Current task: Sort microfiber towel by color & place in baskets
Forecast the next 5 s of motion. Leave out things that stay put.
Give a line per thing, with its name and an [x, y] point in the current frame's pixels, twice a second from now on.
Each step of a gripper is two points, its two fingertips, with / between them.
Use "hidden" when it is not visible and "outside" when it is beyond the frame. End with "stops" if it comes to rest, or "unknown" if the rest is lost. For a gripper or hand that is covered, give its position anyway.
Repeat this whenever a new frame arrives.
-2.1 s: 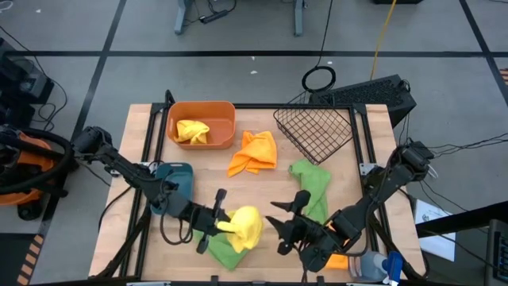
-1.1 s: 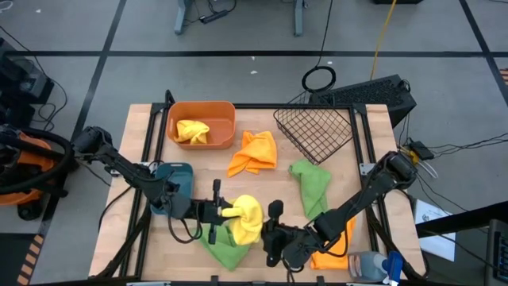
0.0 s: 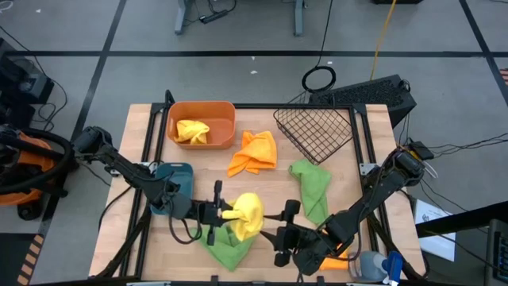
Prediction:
yellow microfiber towel: [246, 215] [241, 225] [239, 228] [242, 224] [242, 221] [243, 219] [242, 218] [241, 217] [242, 218] stops
robot's left gripper: [244, 214]/[244, 217] [239, 234]/[238, 237] [235, 241]/[234, 244] [238, 227]/[238, 230] [239, 223]/[239, 226] [241, 223]/[240, 226] [242, 223]/[241, 226] [242, 222]/[240, 229] [238, 212]/[235, 230] [225, 220]/[222, 239] [236, 215]/[234, 235]
robot's right gripper: [260, 230]/[263, 216] [245, 235]/[247, 217] [244, 232]/[244, 227] [260, 234]/[261, 224] [271, 242]/[273, 222] [259, 238]/[263, 219] [244, 230]/[246, 213] [242, 221]/[242, 220] [253, 218]/[253, 218] [255, 218]/[255, 218] [251, 223]/[251, 222]

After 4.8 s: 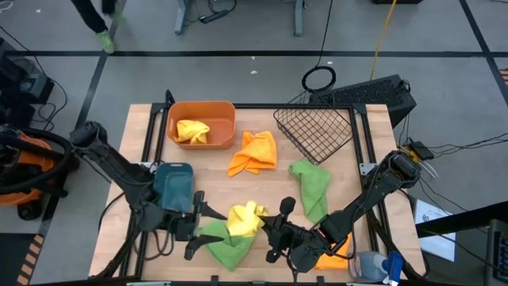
yellow microfiber towel: [245, 218] [242, 225] [243, 225] [246, 222] [237, 176] [221, 122] [217, 119] [217, 125] [215, 126] stops
robot's left gripper: [228, 219]/[225, 238] [244, 221]/[241, 240] [251, 219]/[249, 234] [250, 223]/[249, 225] [240, 174]/[240, 175] [222, 117]/[223, 118] [216, 111]/[220, 116] [211, 113]/[220, 127] [221, 144]/[227, 159] [228, 181]/[228, 201] [227, 184]/[227, 204]
robot's right gripper: [255, 218]/[255, 218] [249, 223]/[249, 222] [248, 222]/[248, 221] [250, 224]/[252, 215] [257, 224]/[261, 208] [259, 223]/[263, 208] [259, 223]/[263, 208] [260, 223]/[263, 207] [260, 222]/[263, 207] [260, 203]/[266, 190] [260, 164]/[268, 154]

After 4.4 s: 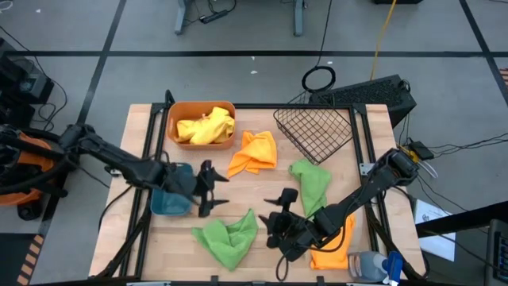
orange microfiber towel: [254, 153] [253, 153] [253, 153] [252, 153] [250, 161] [254, 197] [255, 224] [256, 215] [249, 204] [240, 204] [238, 202]
robot's left gripper: [229, 180]/[229, 200] [227, 184]/[227, 203] [227, 187]/[227, 207] [228, 189]/[228, 208] [231, 189]/[231, 209] [240, 192]/[238, 214] [246, 211]/[240, 234] [254, 211]/[251, 226] [245, 204]/[245, 204] [235, 201]/[235, 201] [232, 199]/[232, 200]
robot's right gripper: [259, 214]/[264, 199] [261, 169]/[269, 159] [253, 163]/[261, 150] [258, 156]/[264, 147] [256, 161]/[256, 161] [261, 194]/[261, 194] [253, 224]/[253, 224] [251, 221]/[251, 221] [257, 207]/[258, 202] [264, 202]/[268, 192] [260, 208]/[263, 198]

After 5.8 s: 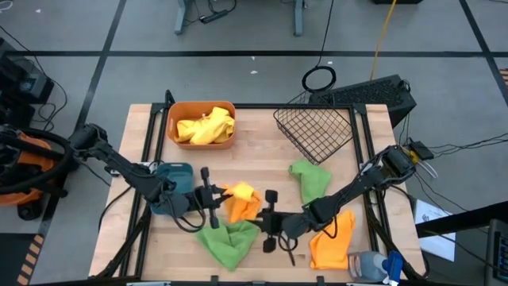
orange microfiber towel: [242, 202] [247, 202] [246, 203] [248, 204] [249, 205] [246, 208] [242, 212] stops
robot's left gripper: [237, 191]/[237, 192] [242, 198]/[242, 199] [242, 206]/[242, 207] [245, 206]/[245, 212] [244, 212]/[242, 225] [241, 220]/[238, 233] [241, 218]/[239, 231] [242, 212]/[240, 226] [241, 211]/[240, 225] [234, 214]/[232, 228] [226, 214]/[225, 228]
robot's right gripper: [245, 217]/[245, 217] [243, 219]/[244, 212] [242, 217]/[245, 205] [242, 218]/[245, 205] [242, 220]/[245, 207] [243, 218]/[246, 205] [242, 224]/[244, 211] [238, 219]/[240, 206] [236, 213]/[237, 209] [236, 213]/[237, 213] [243, 217]/[243, 216]

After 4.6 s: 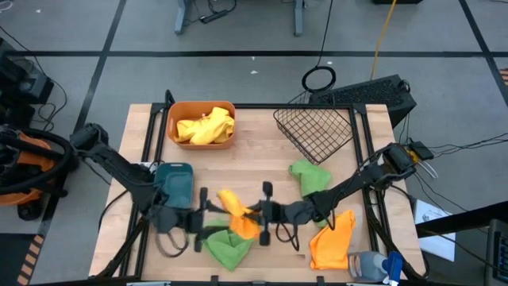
orange microfiber towel: [240, 214] [242, 214] [246, 215] [252, 210] [274, 182] [302, 159] [302, 154] [307, 144] [315, 133] [323, 134] [324, 135]
robot's left gripper: [231, 214]/[230, 227] [225, 213]/[224, 227] [226, 202]/[228, 218] [229, 200]/[231, 220] [225, 203]/[227, 223] [227, 194]/[231, 214] [232, 197]/[234, 217] stops
robot's right gripper: [238, 214]/[238, 213] [243, 215]/[243, 214] [244, 214]/[244, 213] [248, 210]/[248, 210] [273, 183]/[273, 182] [301, 159]/[302, 158] [303, 153]/[303, 152] [303, 142]/[303, 141] [315, 136]/[316, 135] [324, 137]/[325, 137] [326, 138]/[327, 138]

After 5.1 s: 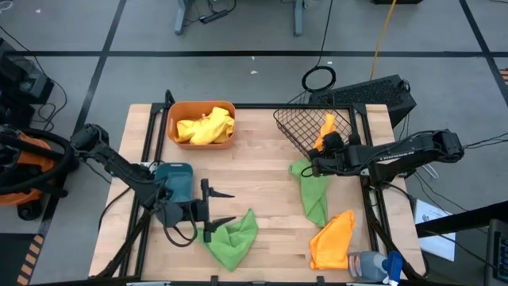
orange microfiber towel: [325, 135] [325, 136] [321, 140] [320, 143] stops
orange microfiber towel: [332, 242] [332, 242] [332, 242] [332, 242] [332, 242] [332, 242] [332, 242] [331, 241] [328, 241] [308, 216] [287, 192]
robot's right gripper: [326, 138]/[327, 137] [326, 139]/[327, 138] [324, 139]/[330, 137] [317, 140]/[331, 134] [317, 205]/[323, 192] [334, 237]/[335, 222] [334, 234]/[334, 220] [331, 234]/[330, 228] [332, 231]/[332, 230] [308, 228]/[308, 227] [290, 193]/[290, 193]

